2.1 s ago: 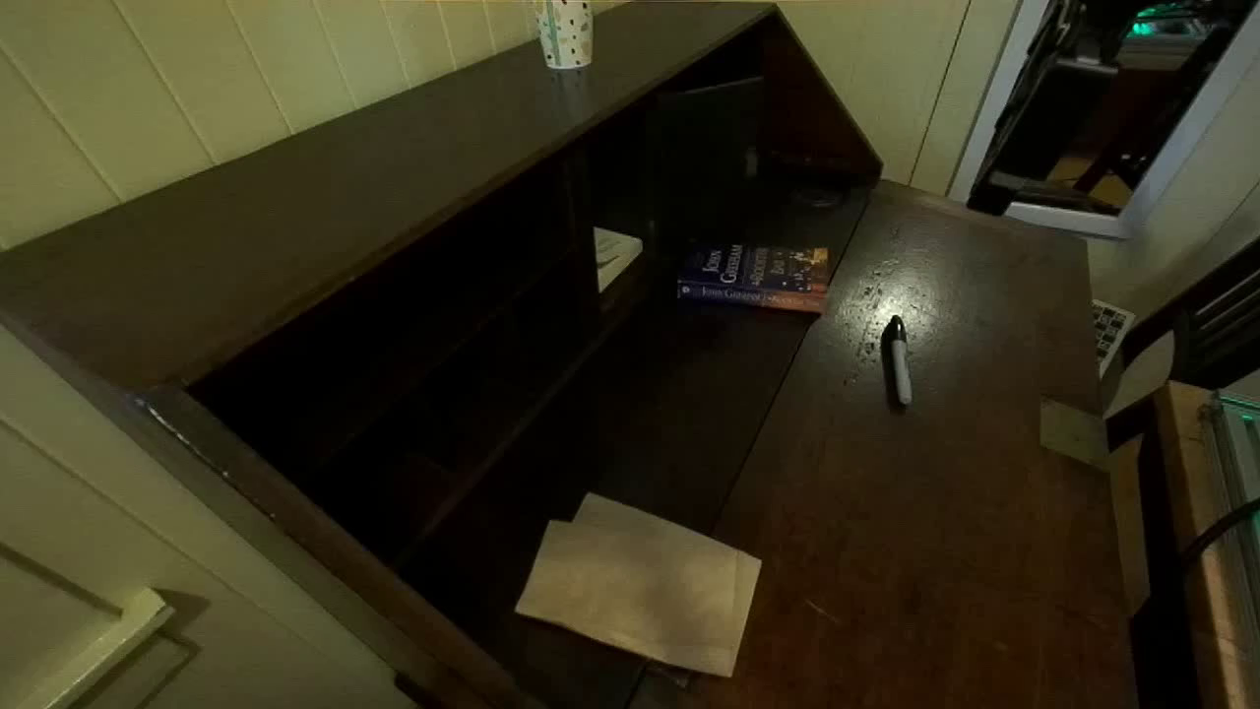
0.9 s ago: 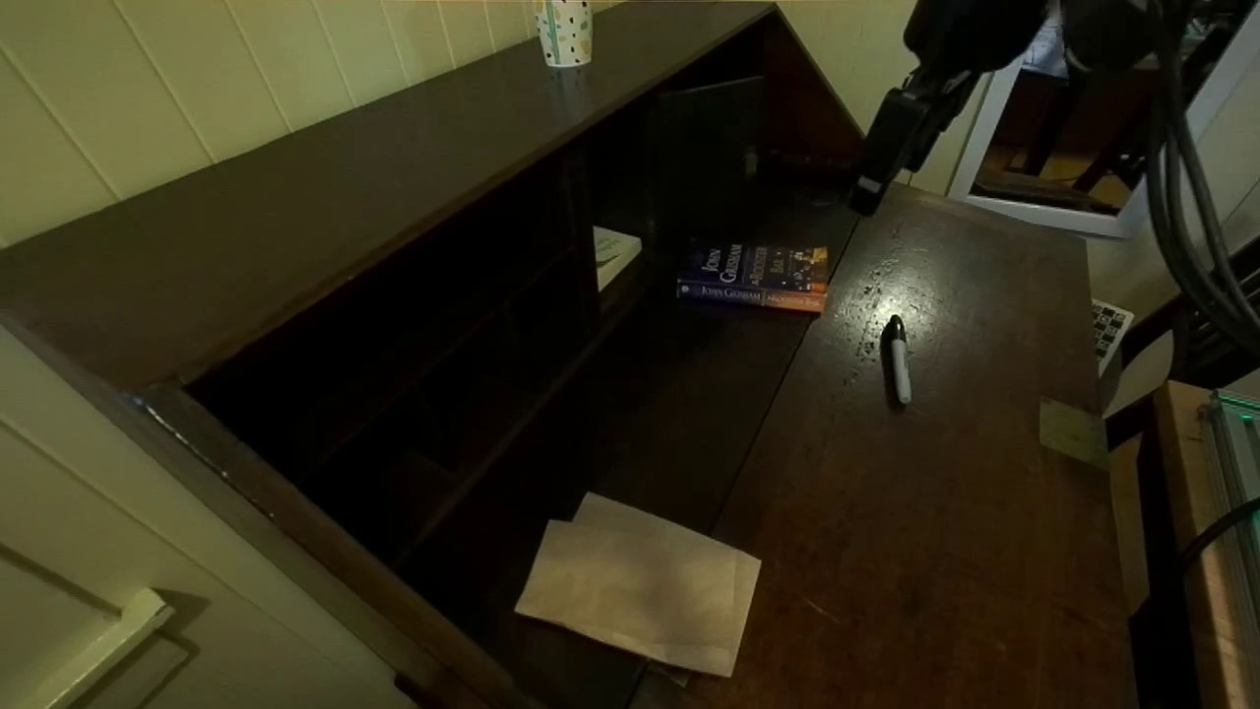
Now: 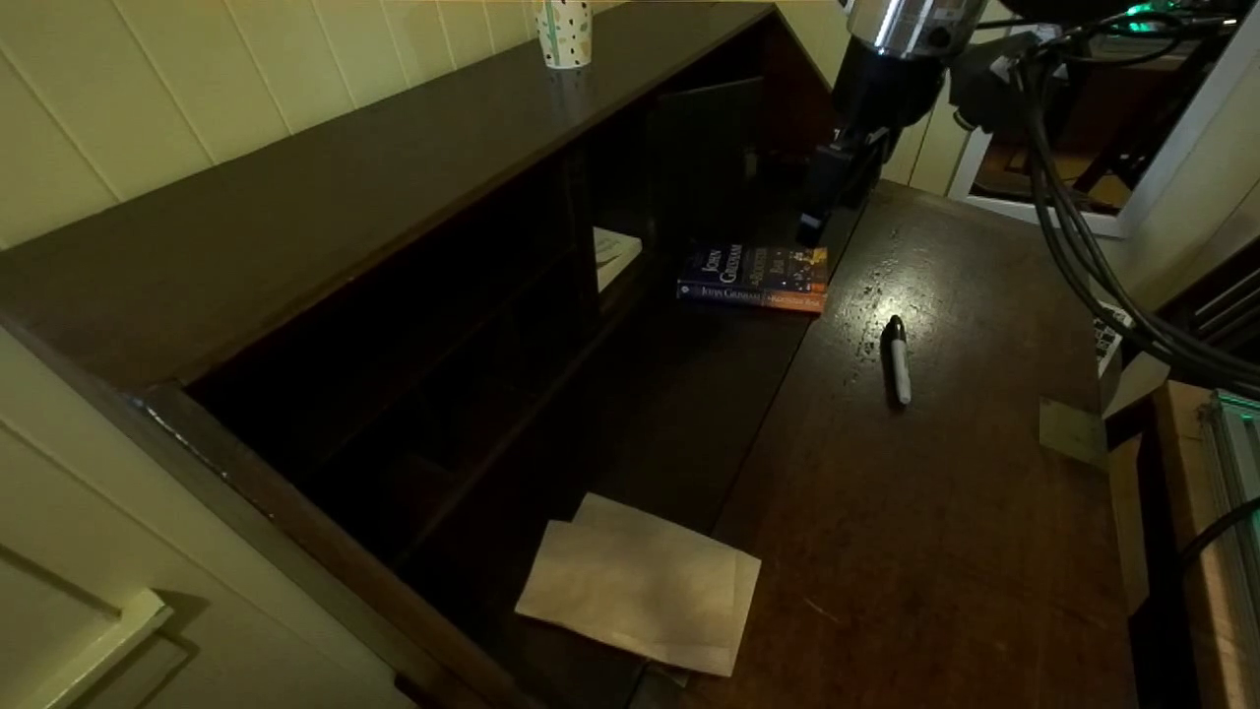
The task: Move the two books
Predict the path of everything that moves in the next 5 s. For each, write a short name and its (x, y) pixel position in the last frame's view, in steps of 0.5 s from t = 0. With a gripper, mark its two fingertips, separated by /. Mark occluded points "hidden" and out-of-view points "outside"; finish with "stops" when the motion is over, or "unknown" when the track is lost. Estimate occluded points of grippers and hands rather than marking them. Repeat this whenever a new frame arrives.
dark blue paperback book: (754, 276) (754, 276) (754, 276) (754, 274) (738, 284) (716, 318) (693, 360) (677, 390) stops
gripper: (848, 206)/(809, 241) (848, 233)/(812, 273) (821, 240)/(787, 278) (798, 262)/(775, 285) (767, 279)/(762, 283) (730, 326)/(730, 327) (717, 366)/(717, 367) (704, 402)/(704, 402) (708, 402)/(707, 403) (687, 324)/(686, 325) (660, 277)/(659, 277)

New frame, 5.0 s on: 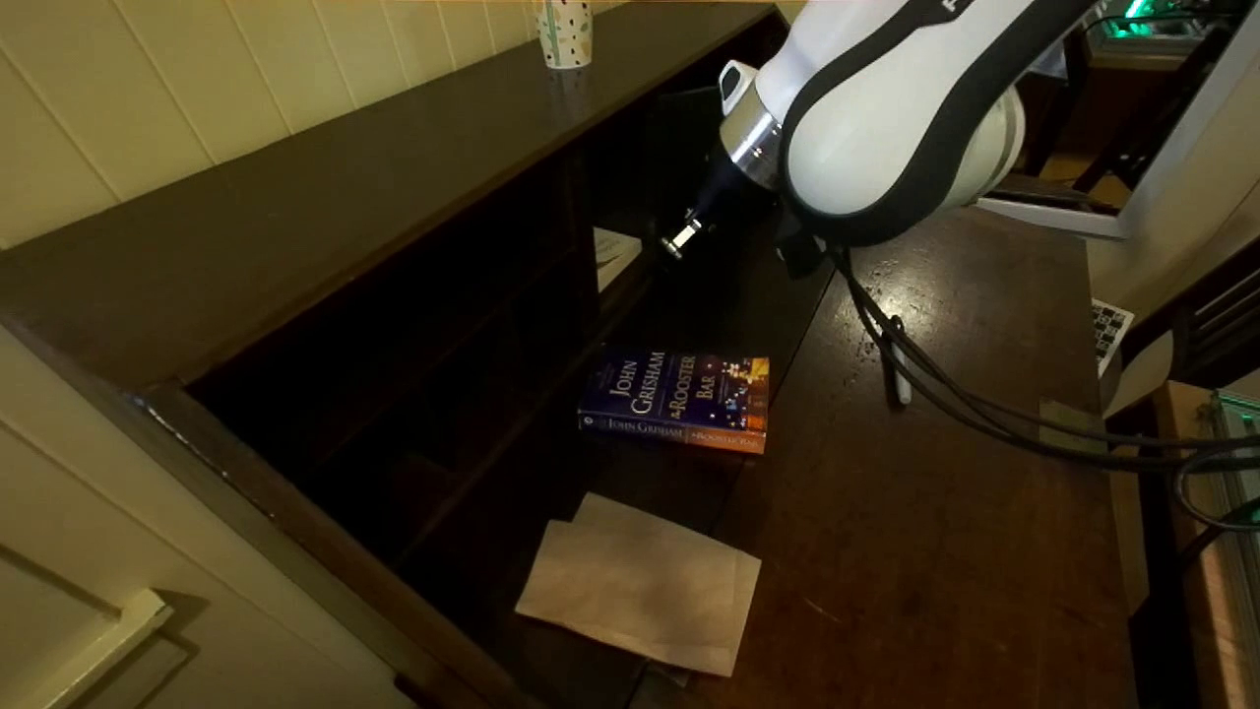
gripper: (660, 277)/(659, 277) (652, 271)/(652, 271) (655, 273)/(654, 273) (653, 256)/(653, 256) (632, 251)/(631, 251) (614, 248)/(614, 248) (609, 249)/(609, 249) (608, 252)/(608, 252) (611, 256)/(611, 256) (622, 260)/(622, 260) (639, 265)/(639, 265)

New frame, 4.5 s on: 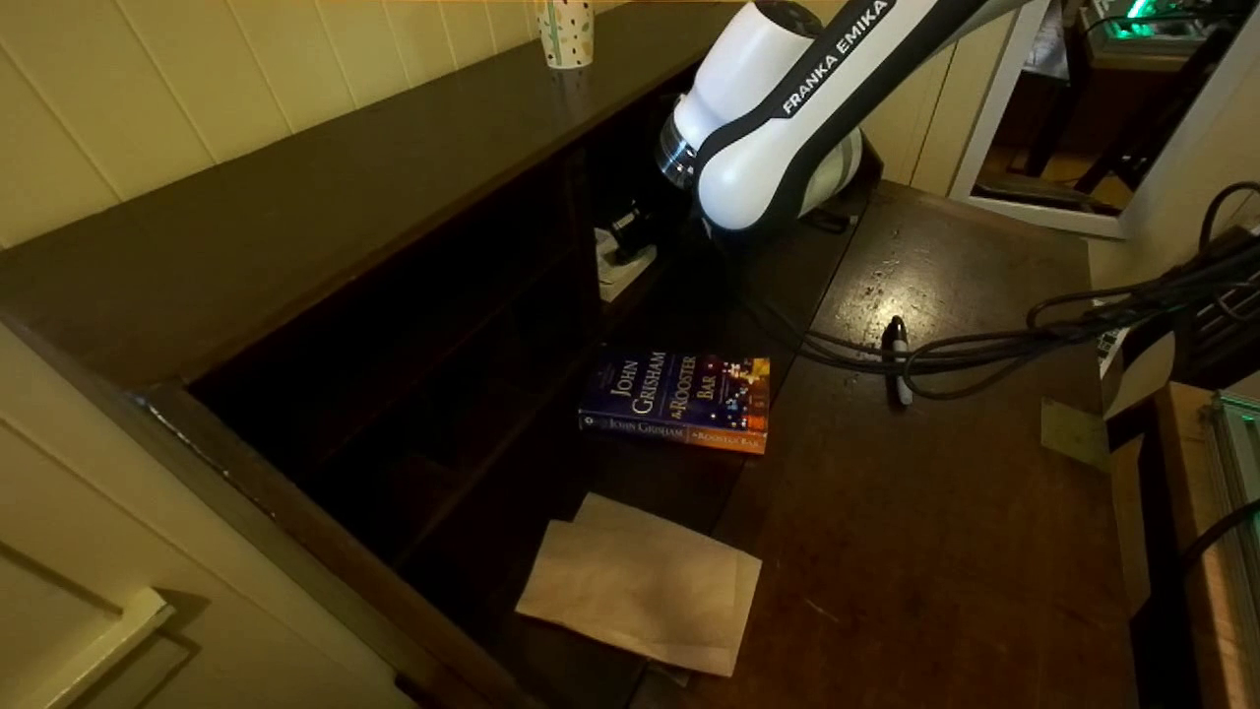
white paperback book: (591, 254) (594, 256) (596, 258) (596, 258) (596, 258) (596, 258) (595, 259) (595, 260) (599, 261) (607, 264) (617, 268)
gripper: (623, 260)/(622, 261) (640, 265)/(640, 265) (664, 290)/(663, 290) (658, 254)/(658, 255) (639, 249)/(639, 249) (639, 245)/(639, 245) (636, 255)/(636, 255) (630, 259)/(629, 259) (639, 263)/(639, 263) (643, 272)/(642, 272) (657, 280)/(657, 280)

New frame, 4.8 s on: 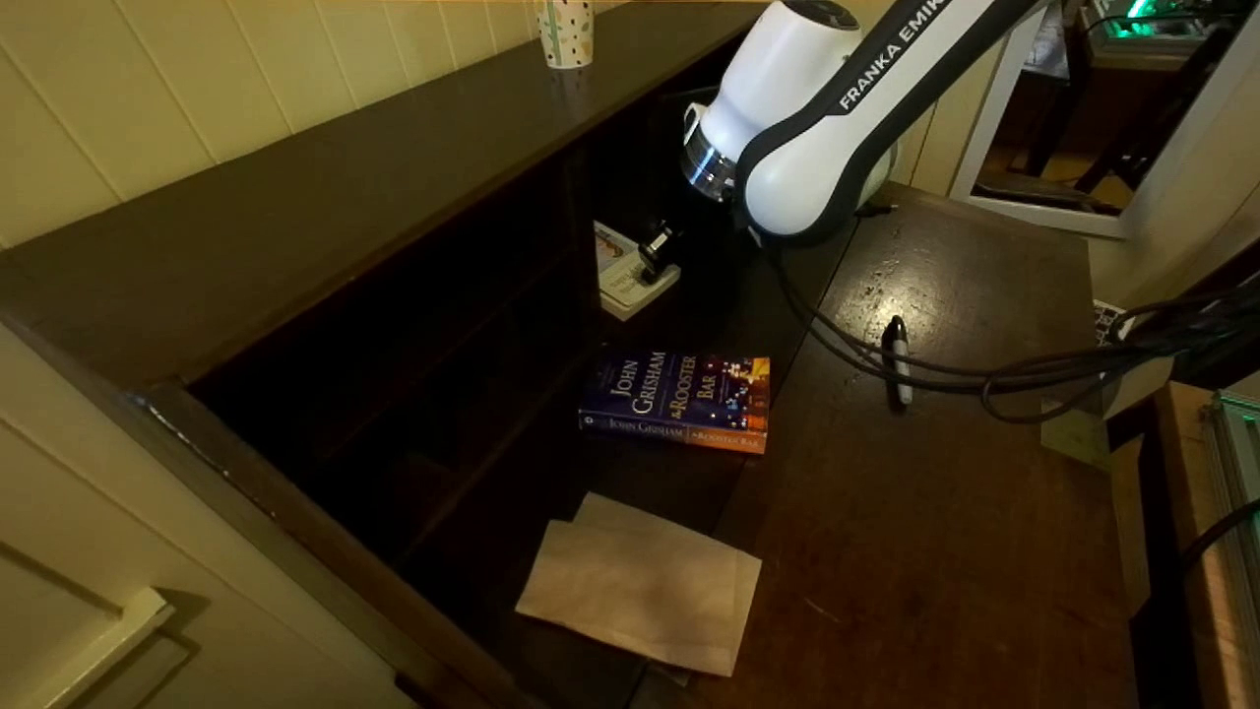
white paperback book: (612, 266) (624, 272) (636, 279) (655, 290) (668, 296) (671, 297) (671, 297) (673, 296) (683, 291) (698, 293) (714, 295)
gripper: (650, 279)/(650, 280) (663, 283)/(663, 283) (679, 296)/(679, 297) (699, 307)/(699, 307) (725, 313)/(725, 314) (721, 264)/(721, 264) (690, 276)/(690, 276) (683, 295)/(683, 296) (702, 285)/(702, 285) (718, 285)/(718, 286) (737, 292)/(737, 293)

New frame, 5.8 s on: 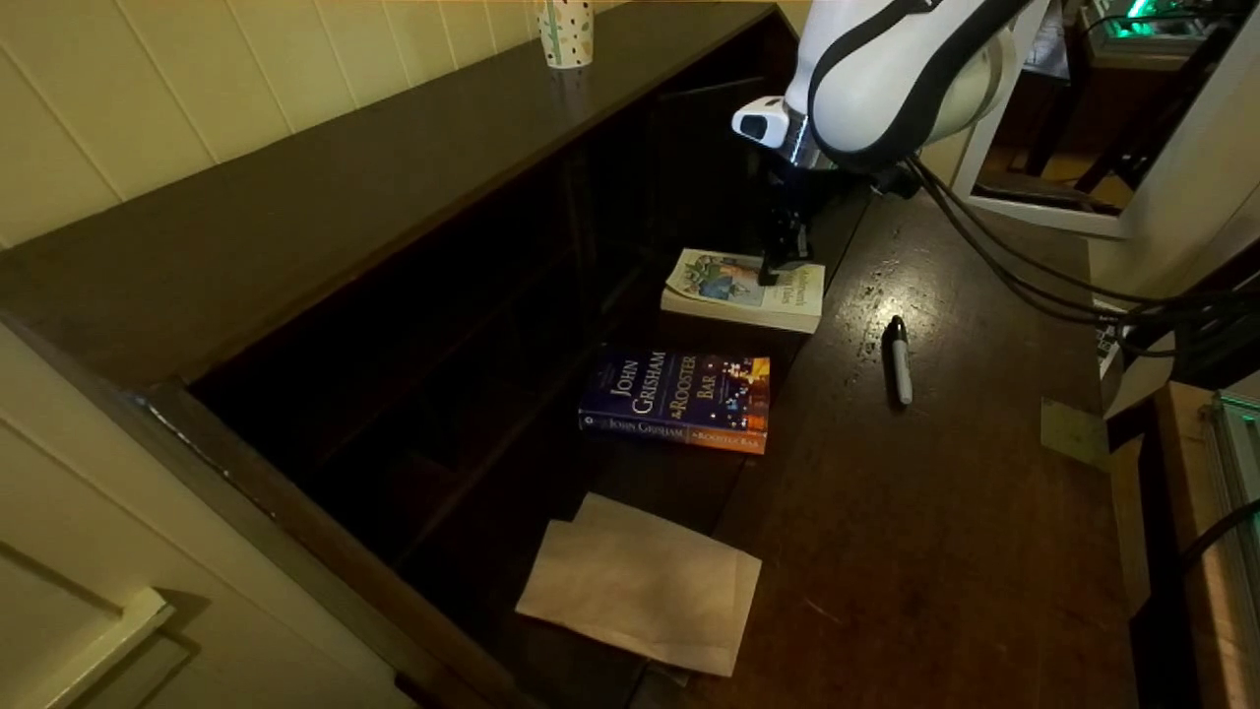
white paperback book: (742, 289) (744, 289) (744, 289) (782, 280) (820, 271) (856, 266) stops
gripper: (768, 282)/(768, 283) (770, 280)/(770, 281) (772, 279)/(771, 279) (789, 280)/(789, 281) (847, 264)/(847, 265) (890, 260)/(889, 261) (896, 260)/(895, 260) (900, 240)/(899, 240) (877, 197)/(877, 198) (853, 151)/(830, 154) (853, 152)/(808, 156)

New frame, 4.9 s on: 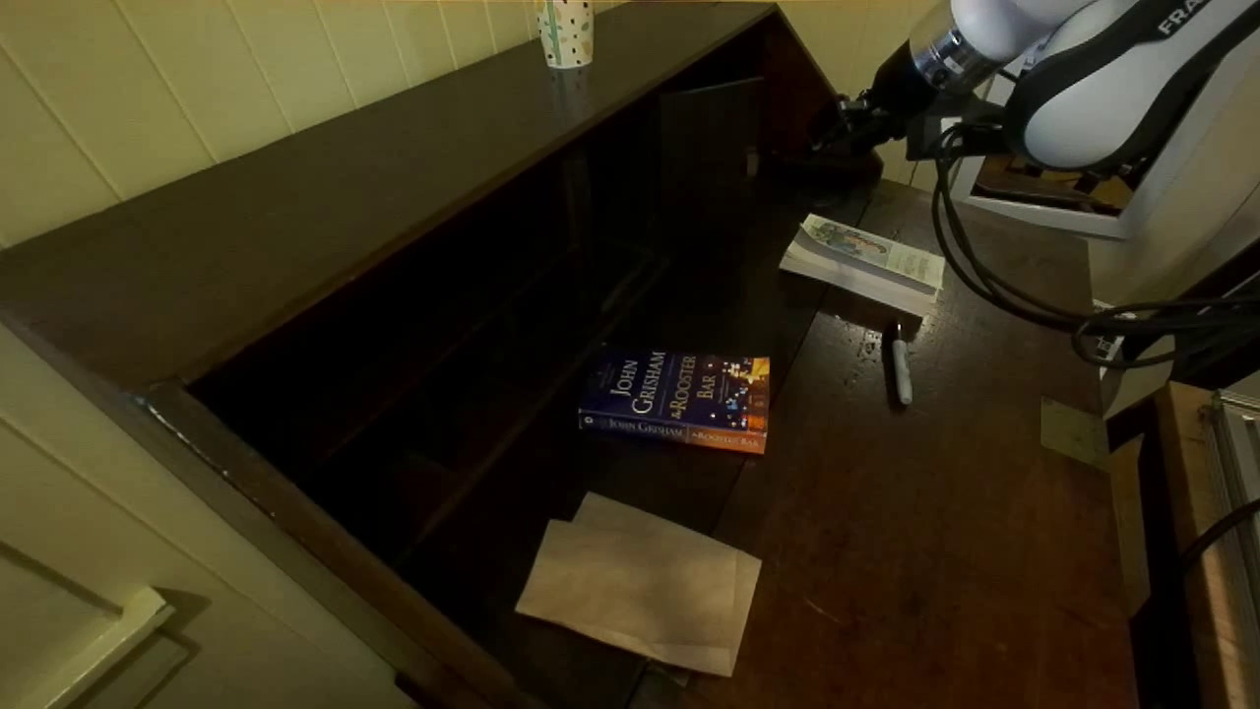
gripper: (852, 152)/(808, 156) (853, 151)/(808, 155) (847, 146)/(797, 150) (852, 131)/(810, 136) (828, 111)/(790, 114) (805, 104)/(771, 108) (786, 101)/(756, 103) (768, 103)/(740, 103) (755, 130)/(726, 127) (761, 135)/(731, 129) (768, 139)/(740, 132)

